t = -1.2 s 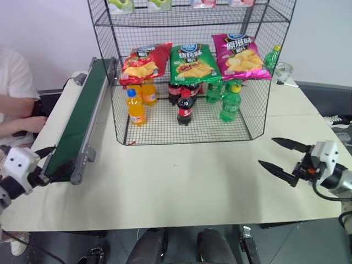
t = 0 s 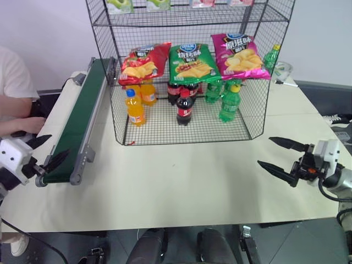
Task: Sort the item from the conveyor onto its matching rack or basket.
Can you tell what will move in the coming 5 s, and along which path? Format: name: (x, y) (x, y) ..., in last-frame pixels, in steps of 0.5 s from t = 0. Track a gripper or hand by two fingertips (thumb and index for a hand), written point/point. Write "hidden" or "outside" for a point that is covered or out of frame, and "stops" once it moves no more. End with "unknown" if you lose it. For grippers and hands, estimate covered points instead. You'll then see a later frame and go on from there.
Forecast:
red chip bag: (145, 63) (145, 63) (124, 60) (69, 54) (85, 63) (93, 71) (88, 81) (84, 92) (80, 104) (74, 119) (67, 137)
left gripper: (52, 135)/(70, 150) (58, 138)/(75, 152) (59, 140)/(77, 154) (61, 144)/(79, 157) (62, 147)/(80, 161) (63, 150)/(81, 164) (57, 154)/(73, 170) (41, 162)/(55, 178) (38, 168)/(52, 181) stops
right gripper: (268, 138)/(257, 161) (265, 139)/(254, 161) (260, 139)/(250, 162) (259, 138)/(249, 161) (256, 138)/(246, 161) (253, 139)/(242, 161) (240, 139)/(232, 163) (218, 143)/(214, 169) (207, 146)/(204, 173) stops
human hand: (45, 118)/(46, 123) (31, 72)/(36, 82) (110, 57)/(119, 78) (52, 34)/(57, 40) (64, 59)/(65, 66) (59, 88)/(58, 95) (42, 111)/(43, 117) (47, 113)/(48, 118) stops

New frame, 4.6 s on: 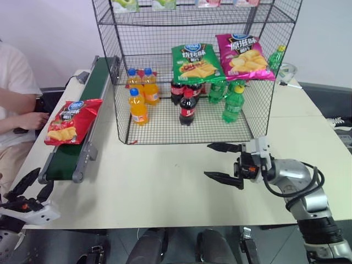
red chip bag: (73, 122) (65, 140) (54, 162) (53, 164) (69, 136) (101, 93) (130, 64) (134, 60) (131, 61) stops
left gripper: (41, 168)/(53, 180) (39, 167)/(52, 179) (40, 164)/(52, 178) (49, 169)/(52, 174) (63, 137)/(66, 144) (95, 93)/(98, 100) (126, 63)/(128, 70) (133, 56)/(136, 62) (129, 54)/(136, 63) (125, 57)/(138, 68) (119, 65)/(139, 78)
right gripper: (207, 145)/(203, 172) (207, 145)/(203, 172) (207, 145)/(203, 171) (207, 145)/(203, 171) (226, 128)/(216, 151) (231, 117)/(216, 139) (228, 115)/(211, 136) (226, 114)/(209, 135) (225, 114)/(208, 136) (223, 116)/(207, 137) (221, 116)/(205, 138)

